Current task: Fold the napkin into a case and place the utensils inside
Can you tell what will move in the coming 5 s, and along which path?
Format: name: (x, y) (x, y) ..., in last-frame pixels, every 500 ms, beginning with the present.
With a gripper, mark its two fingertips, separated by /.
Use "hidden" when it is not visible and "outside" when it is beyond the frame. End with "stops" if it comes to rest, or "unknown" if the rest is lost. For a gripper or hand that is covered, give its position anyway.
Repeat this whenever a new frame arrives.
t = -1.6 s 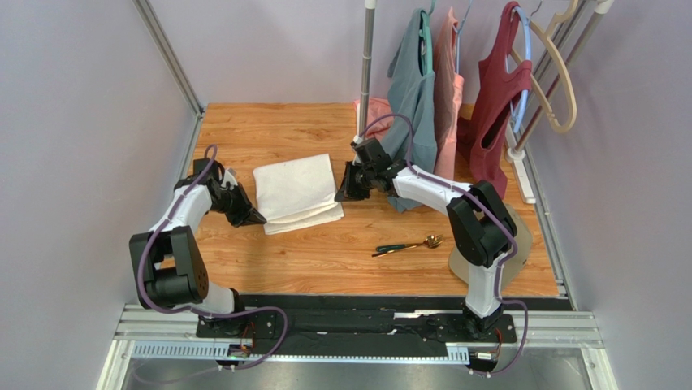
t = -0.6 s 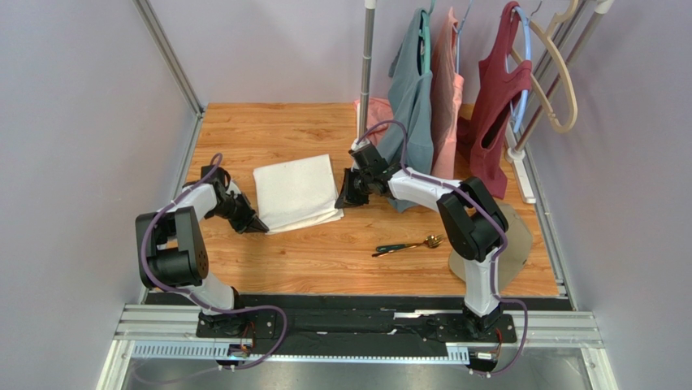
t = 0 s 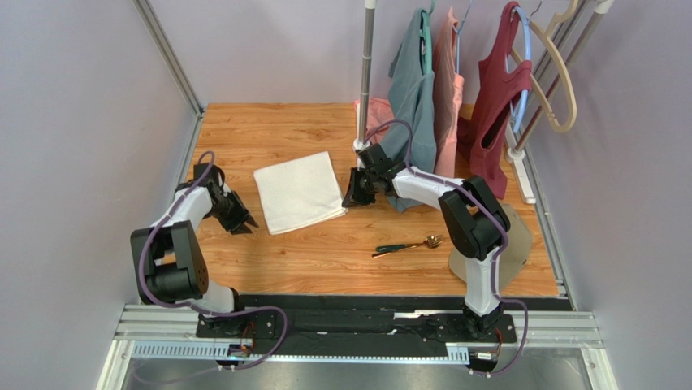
robot's left gripper: (251, 230)/(257, 226) (275, 214)/(276, 214) (273, 229)/(273, 229) (269, 208)/(269, 208) (271, 197)/(271, 197) (269, 200)/(269, 200) (268, 194)/(269, 192) (260, 183)/(264, 173) (250, 167)/(256, 157) (259, 180)/(263, 173) (281, 204)/(281, 203)
robot's right gripper: (344, 205)/(344, 205) (340, 206)/(353, 206) (332, 212)/(339, 212) (320, 208)/(334, 208) (277, 210)/(280, 210) (261, 224)/(266, 225) (263, 232)/(270, 234) (264, 231)/(271, 233) (265, 231)/(272, 233) (267, 214)/(281, 218) (277, 147)/(290, 152)

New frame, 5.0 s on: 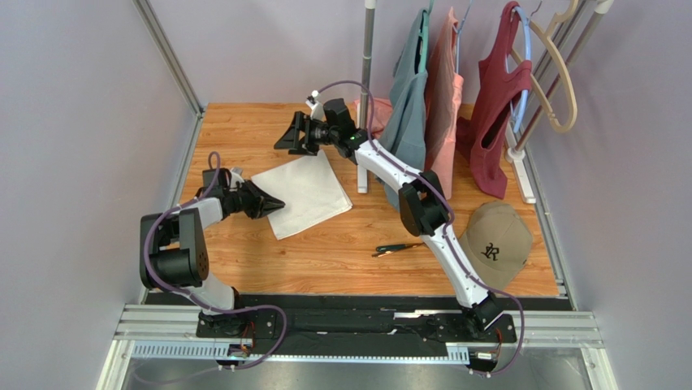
white cloth napkin: (302, 194) (303, 196) (305, 197) (305, 198) (306, 201) (303, 212) (300, 223) (298, 229) stops
robot's left gripper: (282, 205)/(282, 204) (282, 212)/(282, 212) (288, 214)/(288, 214) (284, 218)/(284, 218) (272, 195)/(275, 193) (281, 176)/(284, 173) (288, 193)/(290, 191) (292, 189)/(292, 189) (290, 183)/(290, 183) (289, 187)/(289, 187) (290, 172)/(291, 171)
robot's right gripper: (276, 147)/(289, 152) (277, 166)/(290, 172) (280, 159)/(292, 167) (284, 159)/(297, 166) (298, 171)/(312, 174) (302, 205)/(317, 206) (297, 207)/(310, 210) (295, 183)/(299, 184) (298, 190)/(304, 192) (308, 192)/(314, 194) (310, 193)/(316, 196)

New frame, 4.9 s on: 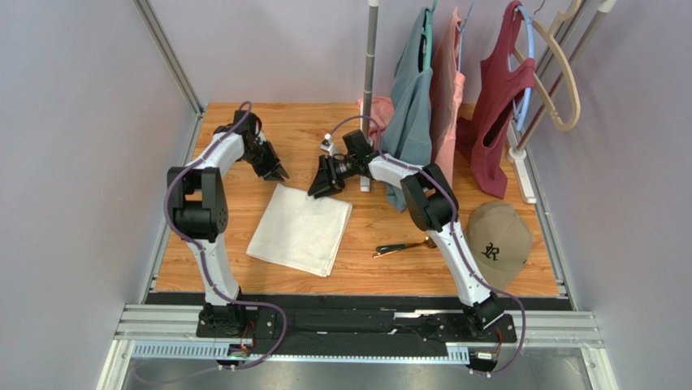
robot's left gripper: (285, 180)/(289, 177) (305, 195)/(305, 195) (304, 193)/(304, 193) (304, 193)/(304, 193) (304, 192)/(304, 192) (304, 191)/(304, 191) (303, 200)/(303, 200) (306, 201)/(306, 201) (306, 195)/(307, 193) (311, 192)/(316, 182) (304, 182)/(306, 171)
robot's right gripper: (310, 193)/(316, 196) (310, 193)/(316, 196) (311, 194)/(317, 197) (324, 202)/(331, 205) (339, 206)/(346, 209) (344, 199)/(355, 199) (324, 202)/(334, 202) (345, 203)/(355, 204) (332, 191)/(345, 190) (315, 207)/(327, 210) (325, 204)/(335, 208)

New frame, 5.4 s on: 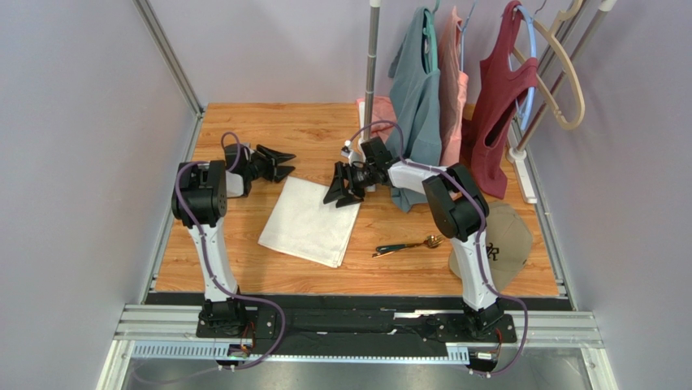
robot's left gripper: (293, 166)/(294, 155) (292, 165)/(302, 160) (333, 243)/(340, 244) (338, 249)/(345, 252) (337, 252)/(342, 255) (339, 252)/(339, 252) (325, 230)/(325, 230) (309, 205)/(309, 205) (306, 194)/(306, 194) (301, 187)/(301, 187) (300, 186)/(300, 186)
robot's right gripper: (325, 201)/(336, 205) (325, 175)/(344, 179) (367, 205)/(388, 209) (371, 219)/(391, 223) (370, 219)/(390, 223) (369, 223)/(388, 226) (355, 215)/(370, 219) (337, 201)/(349, 205) (326, 197)/(338, 200) stops

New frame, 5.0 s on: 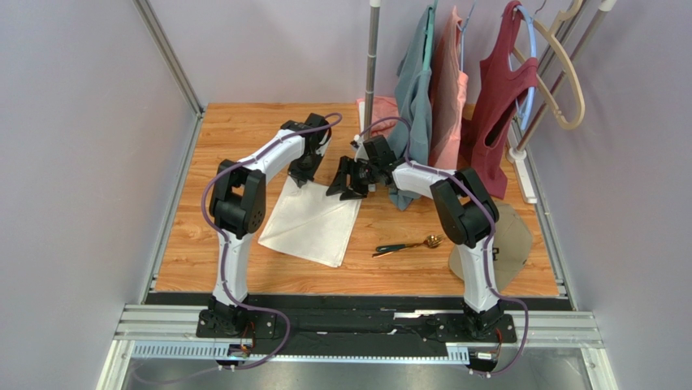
robot's left gripper: (300, 186)/(300, 186) (299, 184)/(299, 184) (297, 185)/(297, 185) (269, 187)/(285, 190) (275, 216)/(281, 215) (263, 226)/(272, 221) (266, 231)/(272, 224) (265, 237)/(269, 233) (265, 241)/(270, 236) (262, 232)/(262, 232) (267, 235)/(267, 235)
robot's right gripper: (327, 193)/(340, 197) (326, 191)/(339, 195) (326, 191)/(339, 195) (325, 187)/(337, 191) (309, 195)/(321, 198) (296, 206)/(307, 210) (295, 205)/(307, 208) (286, 205)/(297, 208) (277, 210)/(288, 214) stops

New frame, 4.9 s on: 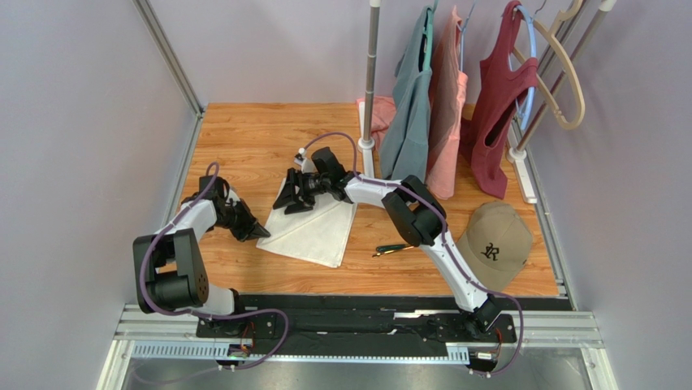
robot's left gripper: (268, 234)/(268, 234) (261, 239)/(261, 239) (258, 227)/(259, 226) (270, 234)/(271, 233) (267, 236)/(269, 233) (261, 194)/(265, 190) (265, 212)/(269, 208) (272, 245)/(275, 240) (267, 201)/(270, 197) (254, 198)/(260, 194) (260, 199)/(265, 196)
robot's right gripper: (275, 206)/(285, 211) (279, 201)/(289, 206) (277, 194)/(286, 199) (272, 187)/(281, 192) (278, 173)/(287, 181) (291, 173)/(305, 180) (312, 215)/(326, 218) (312, 209)/(325, 209) (311, 182)/(325, 185) (307, 181)/(317, 187) (310, 189)/(320, 195)

